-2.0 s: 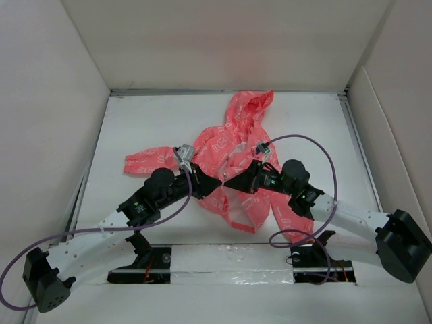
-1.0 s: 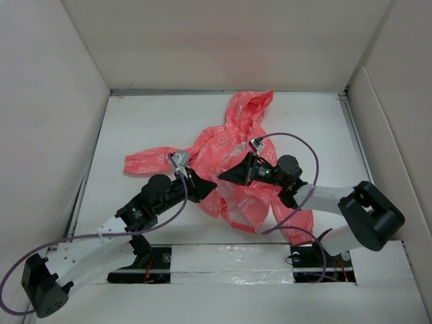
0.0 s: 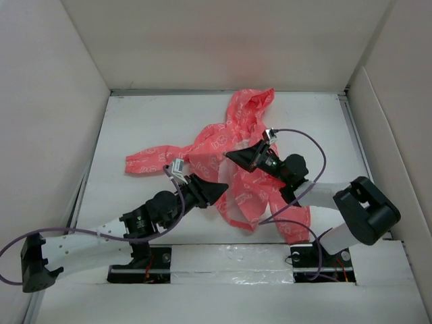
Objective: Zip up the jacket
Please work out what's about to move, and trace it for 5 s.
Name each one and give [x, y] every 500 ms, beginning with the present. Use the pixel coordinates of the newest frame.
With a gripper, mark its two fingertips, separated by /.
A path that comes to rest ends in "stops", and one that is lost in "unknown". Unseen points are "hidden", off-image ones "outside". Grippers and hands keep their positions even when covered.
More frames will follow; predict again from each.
robot's left gripper: [222, 185]/[227, 184] [227, 201]/[229, 196] [225, 196]/[224, 187] [224, 195]/[224, 186] [225, 190]/[225, 184] [226, 187]/[226, 186] [225, 191]/[225, 190] [228, 200]/[229, 197] [224, 183]/[231, 178] [227, 183]/[234, 179] [229, 178]/[232, 176]
robot's right gripper: [227, 152]/[227, 152] [237, 173]/[237, 173] [234, 182]/[234, 182] [233, 183]/[233, 183] [232, 185]/[232, 185] [231, 186]/[231, 186] [239, 180]/[239, 180] stops

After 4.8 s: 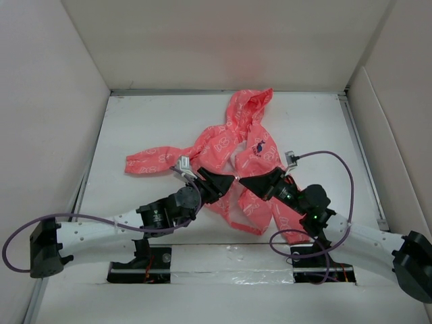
pink hooded jacket: [235, 167] [235, 167] [235, 167] [235, 167] [235, 167] [235, 167] [235, 167] [235, 169] [237, 174] [233, 181] [222, 185]
robot's left gripper: [226, 180]/[233, 176] [233, 178]/[234, 177] [231, 185]/[234, 183] [236, 198]/[237, 191] [237, 197]/[236, 187] [230, 195]/[229, 191] [230, 194]/[230, 193] [233, 200]/[233, 199] [234, 222]/[236, 221] [208, 197]/[209, 197] [194, 214]/[195, 214]
robot's right gripper: [239, 180]/[239, 180] [238, 180]/[238, 180] [240, 178]/[240, 178] [240, 179]/[240, 179] [237, 193]/[237, 193] [237, 196]/[237, 196] [237, 196]/[237, 196] [240, 190]/[240, 190] [241, 165]/[241, 165] [298, 56]/[298, 56] [224, 154]/[224, 154]

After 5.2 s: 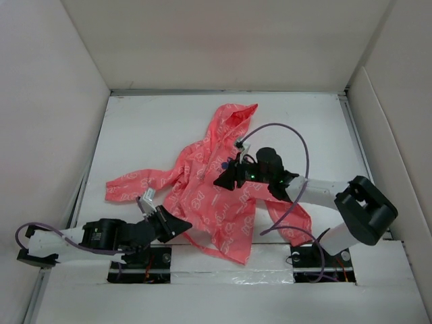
pink hooded jacket: [217, 187] [217, 187] [217, 187] [217, 187] [217, 187] [221, 179] [245, 150] [264, 146] [257, 161] stops
robot's left gripper: [190, 224]/[191, 224] [190, 229]/[191, 228] [189, 228]/[190, 227] [189, 228]/[190, 227] [189, 228]/[190, 227] [182, 205]/[183, 204] [124, 162]/[125, 161] [206, 171]/[228, 173] [199, 147]/[216, 140] [204, 151]/[218, 144] [203, 146]/[216, 139]
robot's right gripper: [214, 181]/[218, 177] [205, 177]/[208, 173] [202, 182]/[205, 177] [198, 187]/[200, 183] [199, 186]/[199, 185] [214, 152]/[214, 152] [284, 88]/[284, 88] [261, 107]/[261, 107] [265, 120]/[265, 120] stops

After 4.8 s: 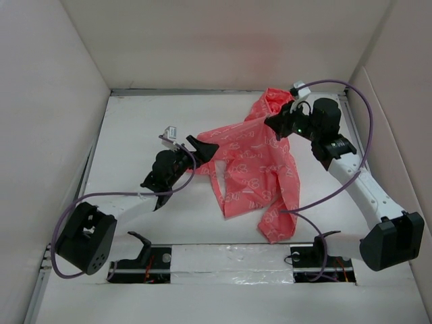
pink hooded jacket: [254, 161] [252, 162] [233, 162] [252, 153] [251, 158] [247, 165] [242, 166] [232, 165] [222, 164] [225, 160] [240, 161]
robot's left gripper: [203, 151]/[217, 144] [212, 139]/[214, 139] [159, 121]/[160, 121] [179, 117]/[197, 111] [198, 129]/[214, 121] [215, 119]/[226, 114] [223, 126]/[224, 125] [191, 116]/[192, 116] [166, 124]/[168, 124] [164, 128]/[165, 128] [133, 126]/[157, 117]
robot's right gripper: [264, 121]/[264, 121] [264, 121]/[264, 121] [272, 105]/[272, 105] [273, 102]/[273, 102] [269, 111]/[269, 111] [263, 119]/[263, 119] [261, 123]/[261, 123] [261, 123]/[261, 123] [268, 121]/[268, 121] [277, 118]/[277, 118] [284, 120]/[286, 120]

